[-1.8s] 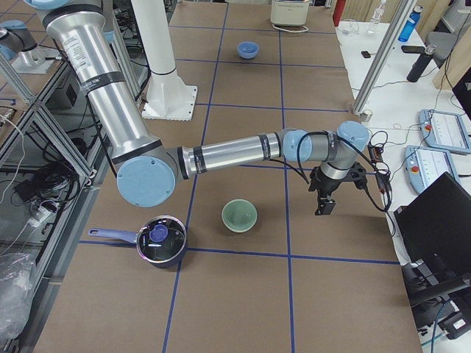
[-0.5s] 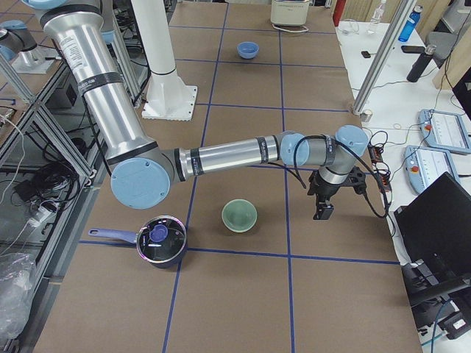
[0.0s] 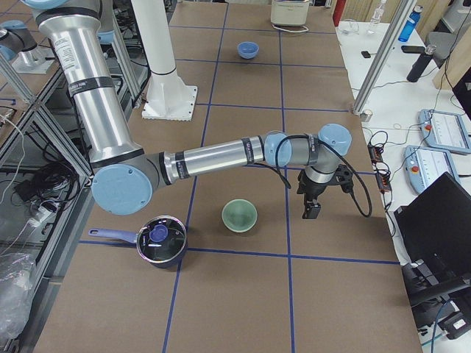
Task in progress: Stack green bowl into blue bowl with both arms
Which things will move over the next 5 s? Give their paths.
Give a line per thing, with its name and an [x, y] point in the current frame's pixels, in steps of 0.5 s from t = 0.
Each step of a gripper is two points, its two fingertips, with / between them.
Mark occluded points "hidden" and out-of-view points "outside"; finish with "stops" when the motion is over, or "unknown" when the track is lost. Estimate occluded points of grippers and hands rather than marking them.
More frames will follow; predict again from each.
robot's left gripper: outside [264, 4]/[261, 9] [258, 20]/[255, 24] [255, 30]/[252, 35] [254, 34]/[251, 38] [253, 36]/[250, 41] [253, 37]/[250, 42] [253, 37]/[250, 42] [253, 38]/[250, 43] [252, 41]/[250, 44] [251, 44]/[251, 44]
robot's right gripper: [297, 194]/[303, 216] [291, 189]/[294, 212] [285, 194]/[287, 217] [282, 199]/[284, 221] [276, 202]/[277, 224] [268, 208]/[269, 230] [256, 215]/[256, 237] [249, 215]/[249, 237] [246, 217]/[245, 239] [245, 220]/[245, 237] [245, 225]/[245, 228]

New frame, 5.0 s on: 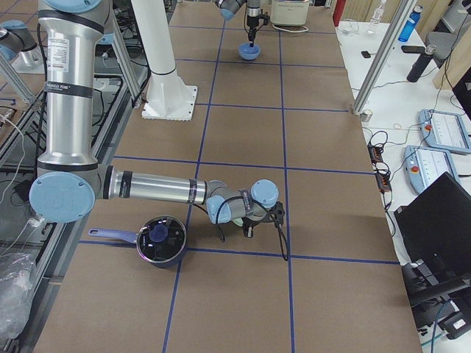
green bowl: [241, 211] [243, 207] [252, 193] [262, 178] [268, 162] [273, 146] [275, 139] [275, 131] [275, 123] [270, 113] [260, 101]
blue bowl: [249, 51] [248, 51] [251, 60] [254, 69] [254, 81] [253, 93] [253, 99] stops
robot's left gripper: [251, 44]/[251, 44] [250, 45]/[250, 45] [253, 48]/[253, 48] [255, 63]/[255, 64] [255, 79]/[255, 79] [253, 88]/[253, 88] [252, 90]/[252, 91] [252, 91]/[252, 92] [250, 84]/[249, 89] [260, 58]/[259, 64] [274, 28]/[269, 33]
robot's right gripper: [245, 225]/[245, 227] [246, 221]/[246, 222] [253, 209]/[253, 211] [266, 188]/[266, 189] [274, 166]/[275, 167] [277, 153]/[277, 154] [277, 150]/[277, 151] [277, 149]/[277, 150] [278, 143]/[278, 144] [269, 117]/[269, 118] [257, 105]/[257, 106]

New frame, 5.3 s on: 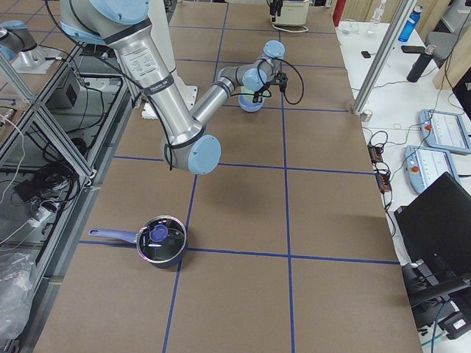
robot's left gripper: [277, 15]/[272, 20] [280, 3]/[274, 9] outside/[274, 6] outside/[274, 6] outside/[273, 6] [279, 0]/[273, 6] [279, 0]/[273, 6] outside/[273, 6] outside/[273, 3] outside/[272, 1] outside
robot's right gripper: [254, 101]/[254, 102] [254, 101]/[254, 101] [252, 102]/[252, 103] [251, 104]/[252, 105] [252, 105]/[252, 105] [254, 100]/[254, 107] [260, 91]/[260, 106] [284, 105]/[284, 121] [299, 142]/[303, 161] [297, 187]/[304, 209] [290, 203]/[296, 226]

